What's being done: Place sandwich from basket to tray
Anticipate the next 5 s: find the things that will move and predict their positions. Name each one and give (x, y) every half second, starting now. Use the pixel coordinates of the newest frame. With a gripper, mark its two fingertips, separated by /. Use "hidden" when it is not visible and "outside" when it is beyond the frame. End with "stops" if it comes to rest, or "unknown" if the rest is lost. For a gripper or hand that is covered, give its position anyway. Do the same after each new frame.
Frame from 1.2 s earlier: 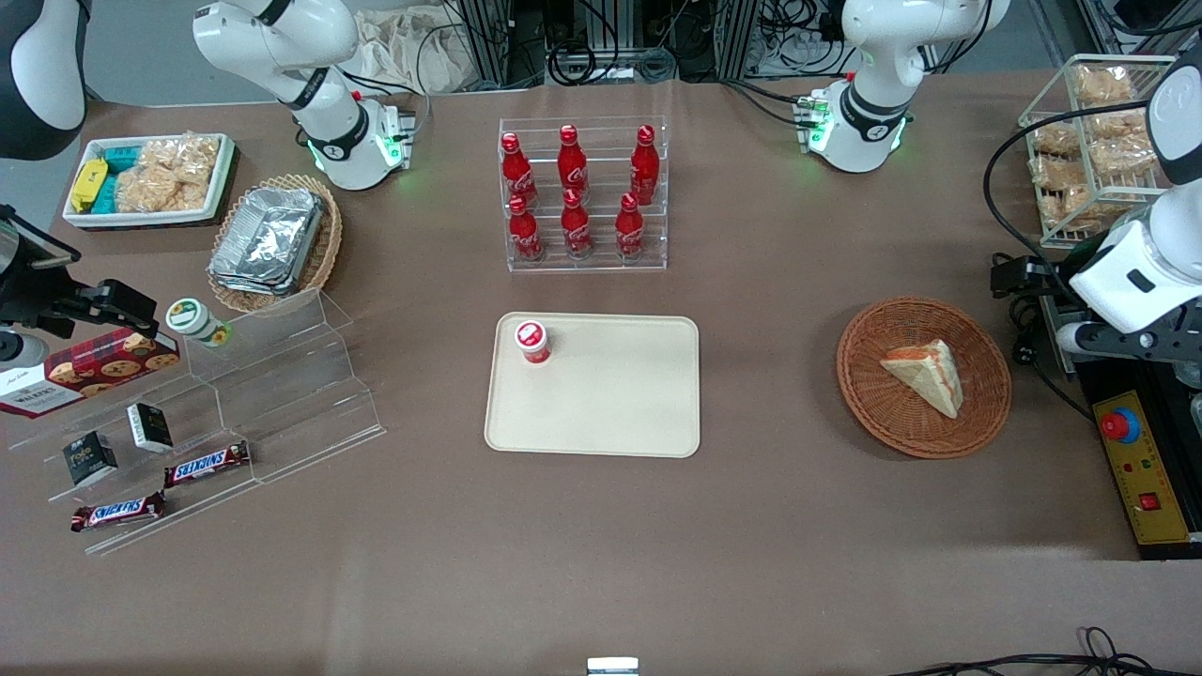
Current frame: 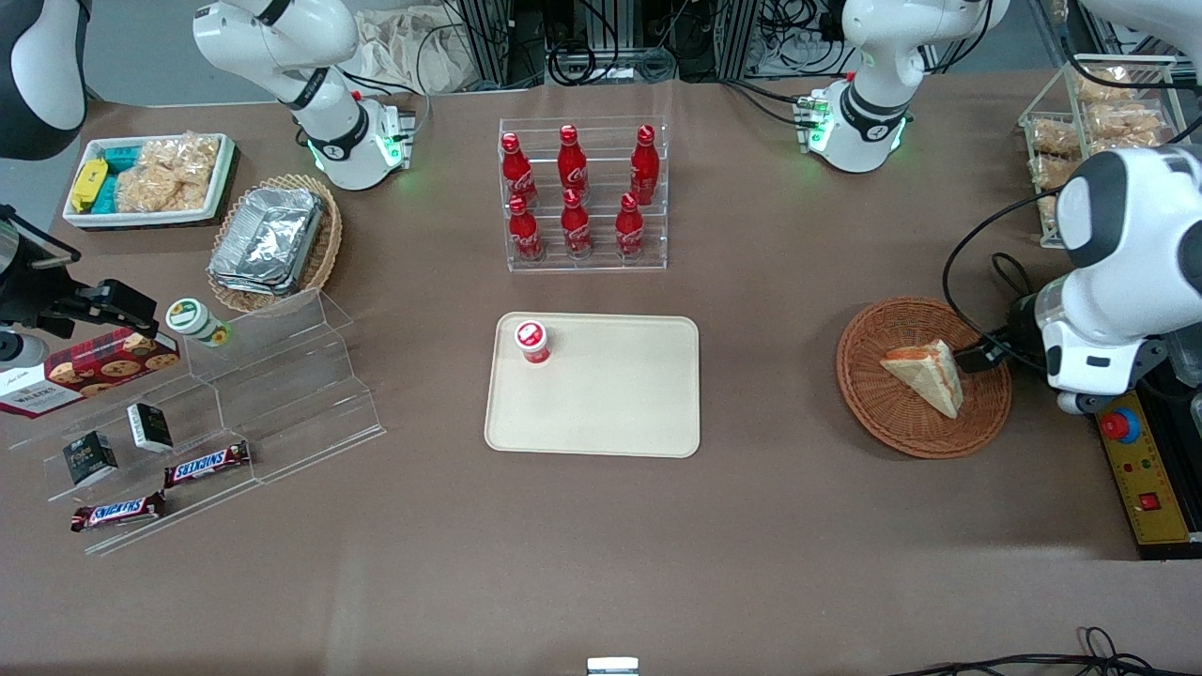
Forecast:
triangular wrapped sandwich: (928, 374) (928, 374) (928, 374) (928, 374) (930, 378) (939, 380) (928, 377) (816, 377) (711, 380) hidden hidden
gripper: (969, 367)/(1014, 330) (950, 381)/(982, 339) (941, 391)/(969, 349) (936, 388)/(962, 347) (932, 387)/(942, 367) (947, 382)/(954, 374) (947, 372)/(958, 366) (820, 363)/(832, 362) (699, 376)/(710, 375) (674, 378)/(682, 377) (660, 393)/(701, 386)

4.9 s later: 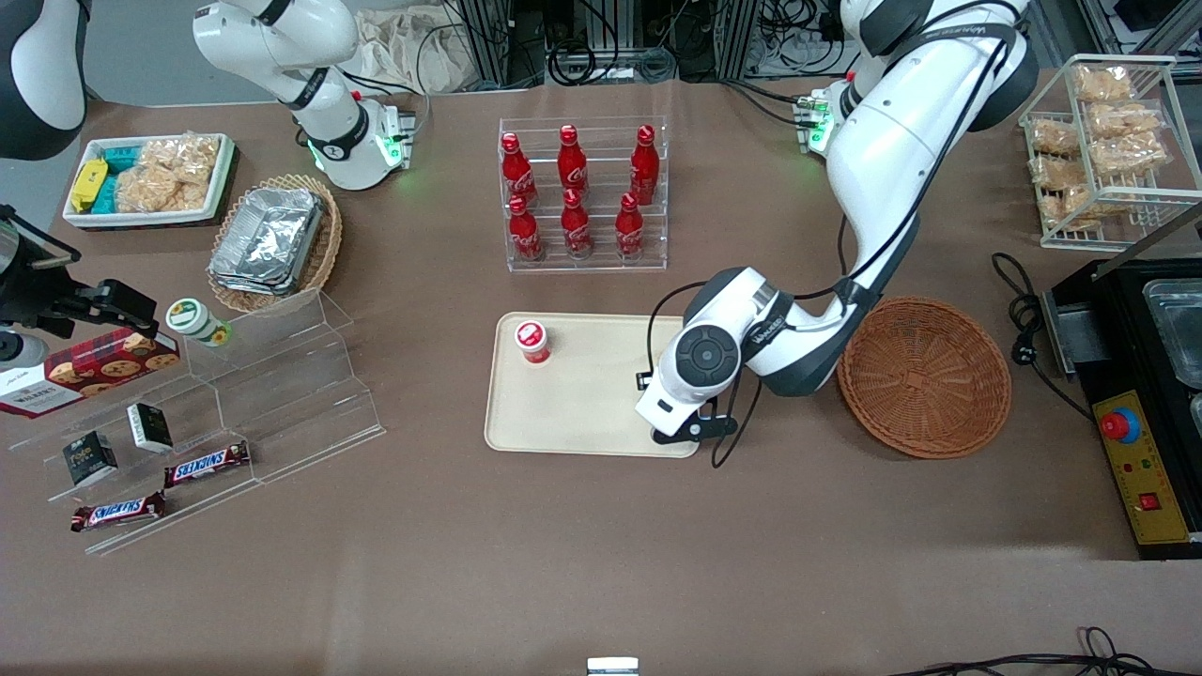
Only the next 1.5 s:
gripper: (661, 389)/(695, 383) (747, 403)/(804, 384) (849, 381)/(913, 368) (934, 328)/(1004, 328)

